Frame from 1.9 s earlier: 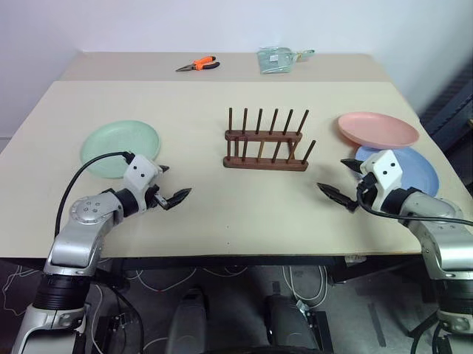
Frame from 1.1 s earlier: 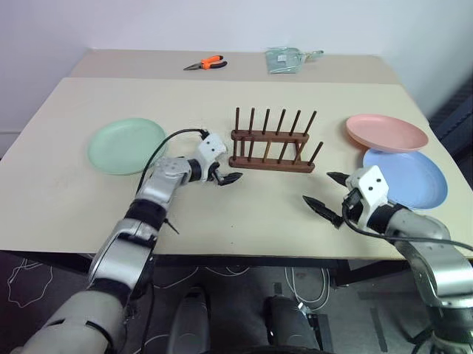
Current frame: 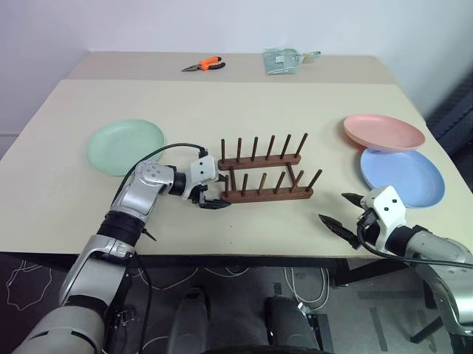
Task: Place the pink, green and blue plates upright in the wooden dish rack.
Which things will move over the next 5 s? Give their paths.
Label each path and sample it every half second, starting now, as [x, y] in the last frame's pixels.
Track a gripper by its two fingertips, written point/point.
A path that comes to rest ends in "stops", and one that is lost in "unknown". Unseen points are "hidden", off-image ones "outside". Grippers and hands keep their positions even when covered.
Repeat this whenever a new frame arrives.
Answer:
wooden dish rack: [266, 173] [259, 173] [264, 151] [262, 144] [262, 141] [259, 140] [260, 140] [261, 141] stops
pink plate: [384, 133] [372, 131] [376, 133] [377, 131] [382, 116] [390, 78] [342, 71] [306, 85] [304, 105] [306, 115] [308, 115]
blue plate: [402, 177] [392, 173] [395, 175] [395, 174] [396, 174] [393, 172] [395, 173] [397, 175] [399, 173] [402, 175] [404, 176]
left gripper: [231, 204]/[228, 178] [208, 226]/[205, 219] [231, 181]/[228, 178] [231, 181]/[228, 178] [239, 188]/[236, 183] [238, 190]/[235, 186] [233, 188]/[230, 183] [231, 186]/[228, 181] [222, 177]/[208, 164] [144, 159]/[131, 147] [102, 160]/[97, 155]
right gripper: [319, 215]/[341, 194] [302, 212]/[305, 208] [293, 178]/[296, 175] [324, 157]/[339, 142] [352, 142]/[366, 123] [360, 119]/[367, 111] [328, 107]/[331, 104] [304, 106]/[307, 104] [327, 82]/[340, 75] [279, 149]/[293, 118] [234, 202]/[244, 160]

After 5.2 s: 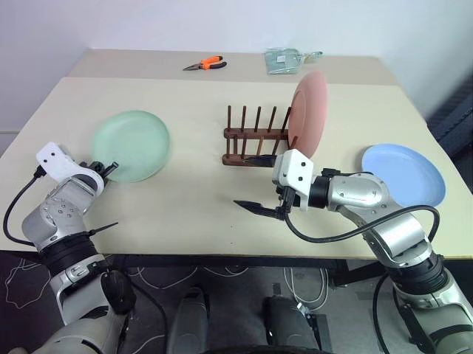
green plate: [131, 146] [191, 94] [235, 82] [241, 84] [251, 97] [262, 109] [265, 115] stops
blue plate: [404, 176] [404, 176] [400, 174] [396, 172] [397, 172] [398, 172] [400, 172] [404, 171] [404, 137] [351, 13] [216, 59]
left gripper: [106, 167]/[102, 162] [149, 96]/[146, 90] [164, 57]/[152, 58] [145, 52]/[117, 58] [180, 108]/[156, 104] [214, 165]/[196, 150] [231, 189]/[215, 169] [236, 192]/[222, 171] [239, 192]/[224, 171] [219, 181]/[202, 161] [175, 161]/[155, 145]
right gripper: [233, 201]/[243, 160] [235, 161]/[242, 132] [239, 130]/[235, 123] [240, 127]/[240, 120] [247, 119]/[256, 108] [254, 111]/[271, 96] [280, 119]/[296, 98] [332, 155]/[342, 142] [374, 147]/[379, 141] [338, 7]/[345, 7] [205, 41]/[210, 41]

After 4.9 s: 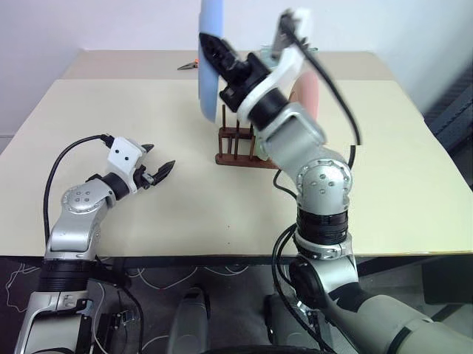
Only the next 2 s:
blue plate: [211, 52] [239, 89] [223, 65] [226, 102] [229, 112]
left gripper: [175, 160]/[154, 145] [177, 163]/[156, 148] [180, 163]/[159, 147] [181, 163]/[160, 147] [182, 168]/[162, 152]
right gripper: [199, 33]/[204, 33] [229, 74]/[234, 74] [212, 49]/[218, 49] [209, 69]/[227, 75] [262, 69]/[291, 49]

